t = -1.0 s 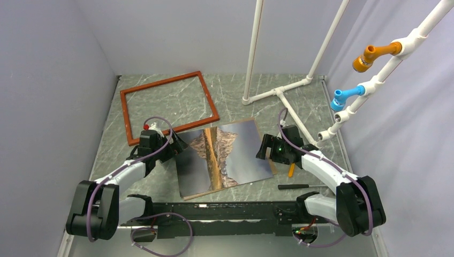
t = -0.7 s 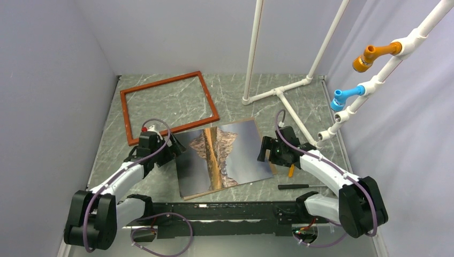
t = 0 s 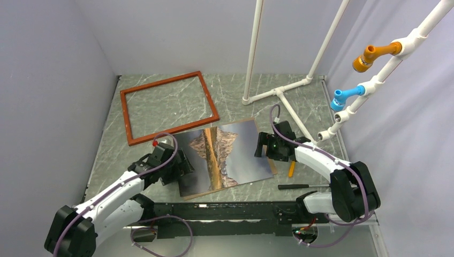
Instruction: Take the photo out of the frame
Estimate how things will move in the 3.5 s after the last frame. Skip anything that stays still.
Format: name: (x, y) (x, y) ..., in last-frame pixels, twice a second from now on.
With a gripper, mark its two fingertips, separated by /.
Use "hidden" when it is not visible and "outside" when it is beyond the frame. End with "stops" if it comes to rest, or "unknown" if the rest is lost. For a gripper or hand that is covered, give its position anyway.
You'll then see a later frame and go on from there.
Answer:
robot's left gripper: (177, 179)/(194, 170) (180, 181)/(198, 173) (172, 182)/(191, 174) (171, 165)/(191, 160) (172, 159)/(191, 157) (171, 155)/(190, 154) (161, 140)/(182, 140) (131, 113)/(155, 115)
robot's right gripper: (255, 155)/(273, 158) (254, 156)/(271, 159) (262, 154)/(281, 160) (250, 178)/(270, 182) (248, 175)/(267, 181) (252, 168)/(271, 174) (260, 148)/(280, 153) (290, 116)/(315, 118)

